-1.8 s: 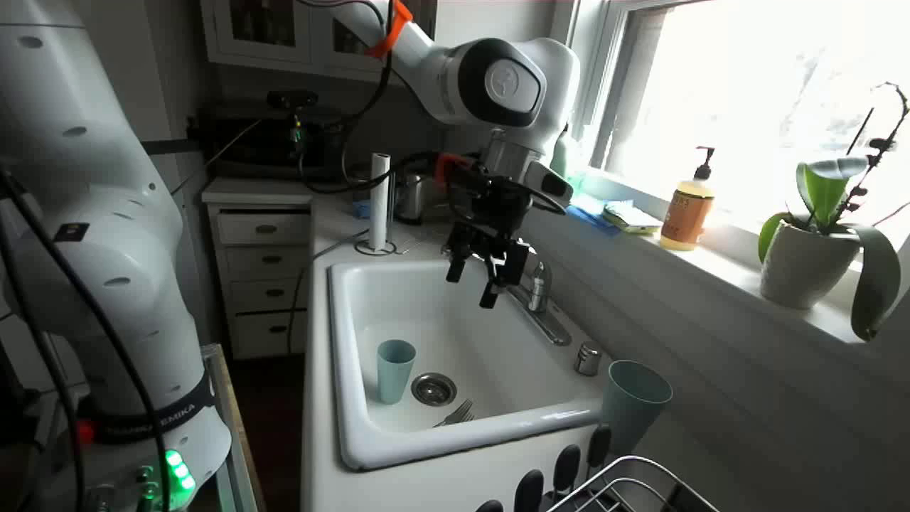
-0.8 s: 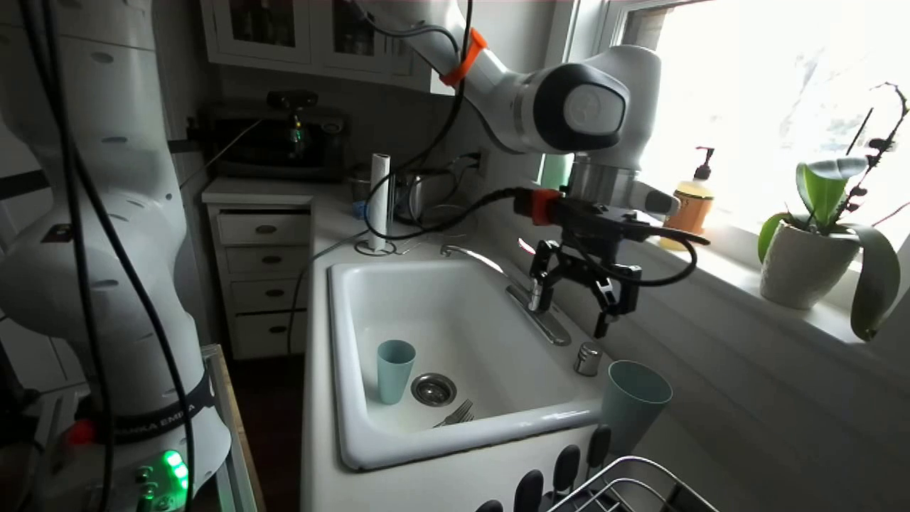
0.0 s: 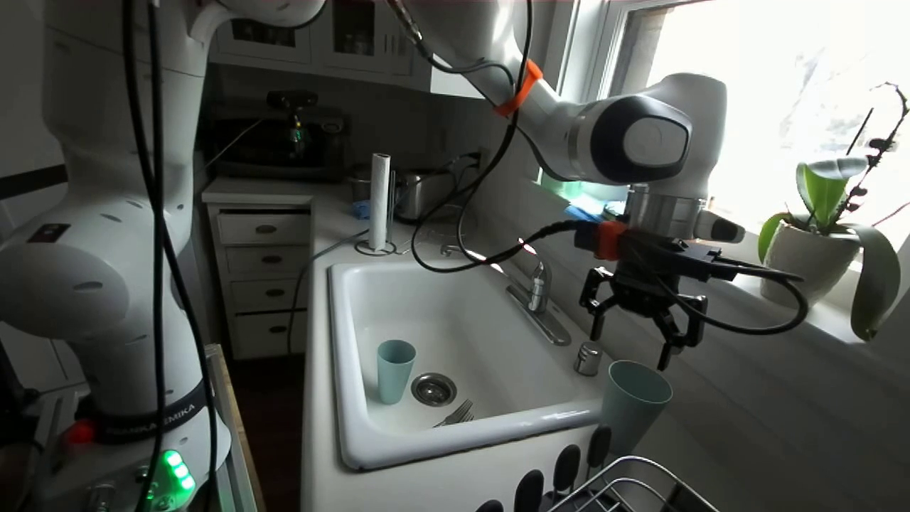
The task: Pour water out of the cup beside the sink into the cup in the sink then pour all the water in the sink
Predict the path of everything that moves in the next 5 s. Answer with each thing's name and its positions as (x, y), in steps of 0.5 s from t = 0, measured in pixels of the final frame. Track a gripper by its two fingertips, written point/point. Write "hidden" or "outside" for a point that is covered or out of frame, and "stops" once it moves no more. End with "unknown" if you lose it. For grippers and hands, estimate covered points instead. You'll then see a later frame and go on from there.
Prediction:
teal plastic cup: (631, 404) (631, 404) (631, 404) (631, 404) (630, 404) (602, 389) (555, 364) (503, 341) (471, 336) (464, 336) (453, 340)
gripper: (659, 368)/(597, 342) (691, 400)/(623, 371) (708, 421)/(647, 393) (687, 429)/(635, 403) (665, 417)/(647, 408) (661, 404)/(658, 402) (621, 370)/(618, 369) (530, 339)/(528, 338) (493, 335)/(491, 334) (492, 336)/(490, 334) (465, 336)/(463, 335)

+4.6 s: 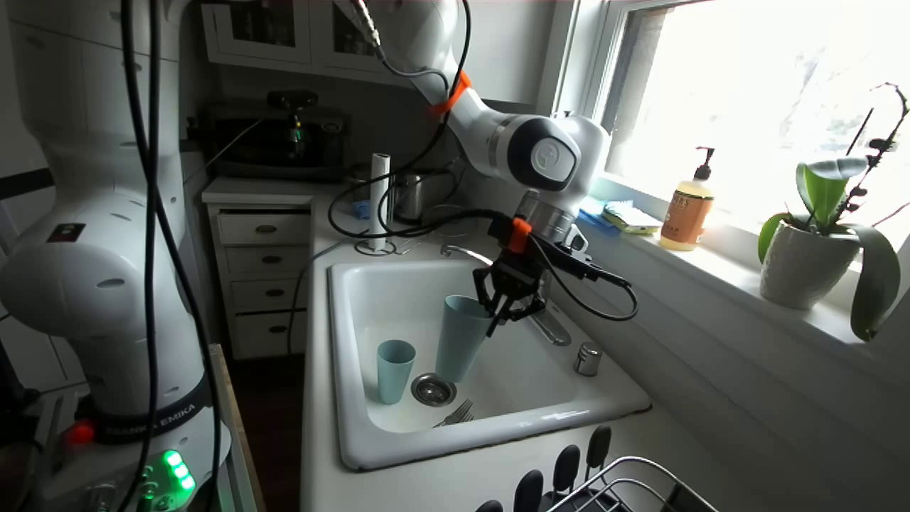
teal plastic cup: (464, 336) (451, 341) (437, 346) (435, 348) (440, 345) (436, 348) (438, 348) (439, 343) (440, 337) (442, 332) (443, 327)
gripper: (488, 335)/(486, 334) (460, 338)/(458, 337) (449, 341)/(447, 340) (449, 337)/(447, 337) (453, 330)/(451, 330) (447, 330)/(446, 330) (446, 330)/(444, 331) (447, 321)/(445, 322) (443, 314)/(442, 315) (441, 311)/(440, 312) (439, 306)/(438, 308)

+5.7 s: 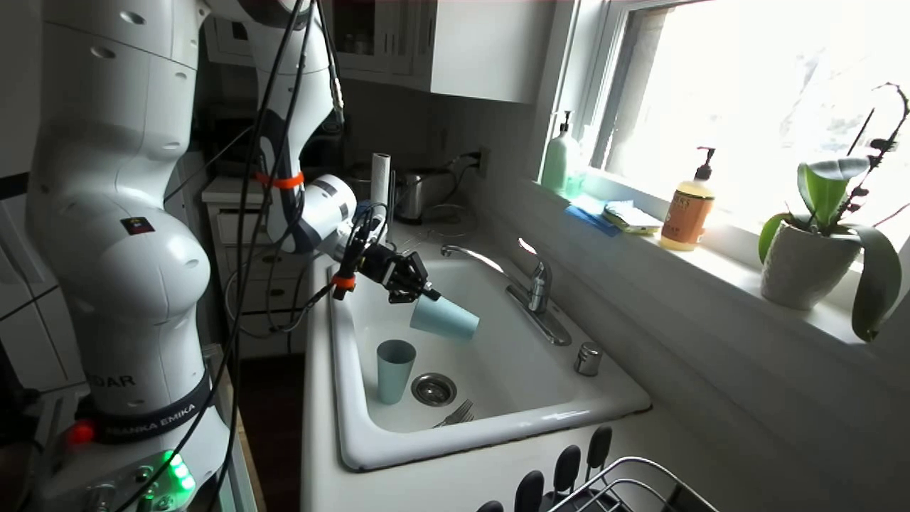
teal plastic cup: (444, 317) (443, 314) (441, 309) (439, 311) (438, 316) (437, 327) (451, 326) (478, 318) (505, 325) (523, 336) (539, 348)
gripper: (437, 296)/(437, 298) (436, 292)/(435, 294) (433, 288)/(432, 290) (432, 290)/(432, 291) (431, 295)/(431, 296) (435, 308)/(434, 309) (457, 305)/(455, 305) (488, 295)/(486, 296) (524, 304)/(522, 305) (547, 320)/(545, 320) (560, 335)/(558, 335)

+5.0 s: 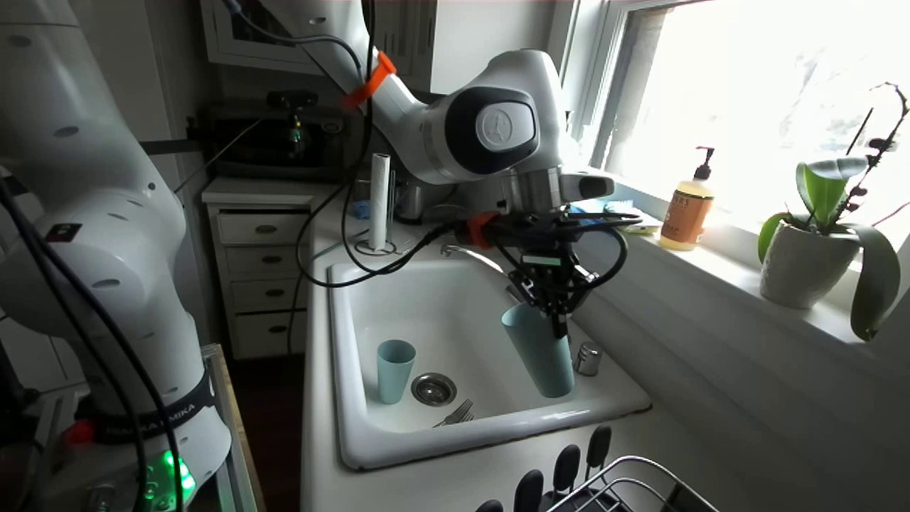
teal plastic cup: (539, 348) (563, 362) (587, 375) (629, 395) (636, 404) (641, 409) stops
gripper: (560, 335)/(558, 335) (558, 368)/(556, 367) (606, 377)/(604, 376) (645, 401)/(643, 399) (647, 411)/(646, 409) (661, 423)/(650, 403) (686, 388)/(653, 352) (602, 341)/(563, 310) (509, 352)/(471, 324) (450, 363)/(413, 340) (428, 368)/(394, 347)

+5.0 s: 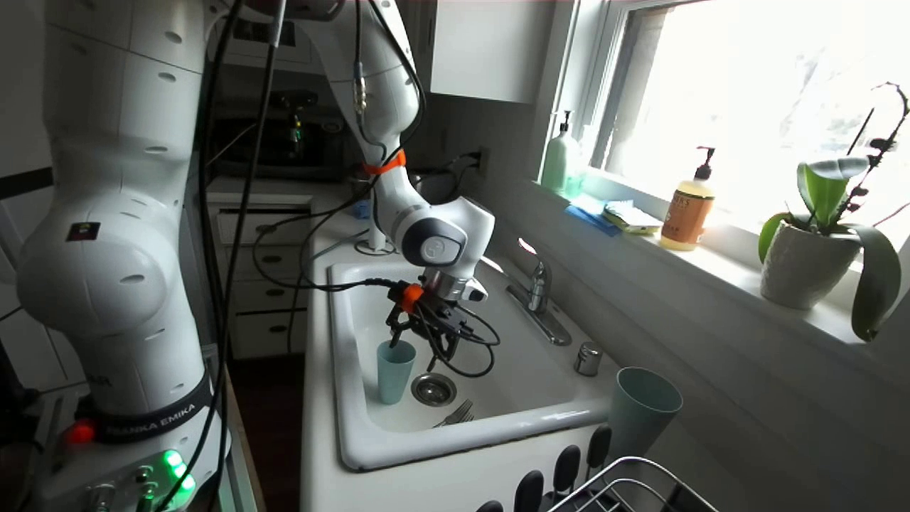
teal plastic cup: (394, 370) (394, 370) (396, 369) (397, 368) (402, 367) (416, 361) (450, 350) (476, 350) (485, 346) (494, 342) (505, 331)
gripper: (428, 368)/(394, 347) (437, 367)/(404, 349) (430, 370)/(414, 361) (433, 372)/(407, 358) (420, 373)/(412, 369) (433, 359)/(431, 358) (468, 342)/(466, 342) (496, 334)/(494, 334) (497, 334)/(495, 334) (503, 325)/(501, 326) (508, 308)/(506, 309)

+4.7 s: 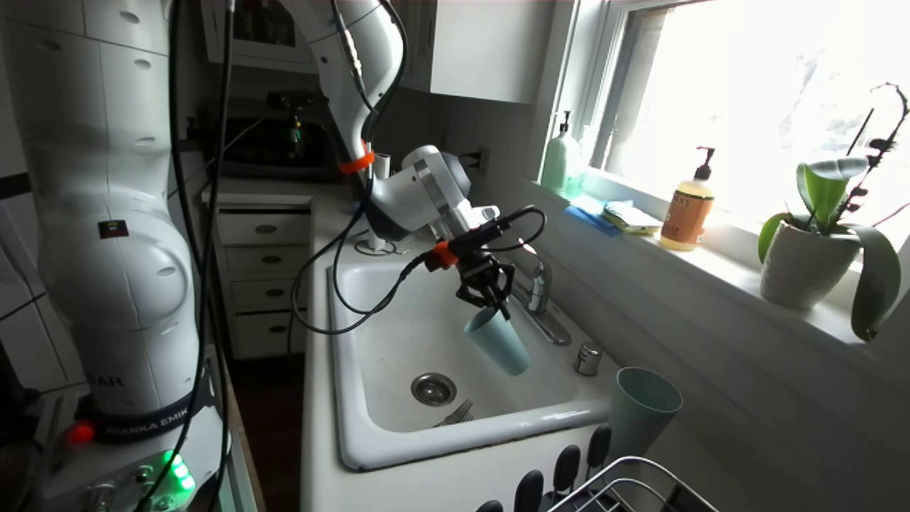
teal plastic cup: (498, 340) (511, 323) (524, 306) (535, 289) (546, 265) (548, 258) (546, 259) (536, 286) (529, 312) (511, 327) (506, 337)
gripper: (506, 317)/(505, 318) (512, 298)/(510, 299) (518, 280)/(517, 282) (522, 262)/(521, 264) (526, 240)/(525, 242) (526, 217)/(526, 219) (525, 221)/(525, 223) (521, 263)/(520, 265) (531, 279)/(529, 281) (524, 312)/(521, 312) (529, 307)/(526, 307)

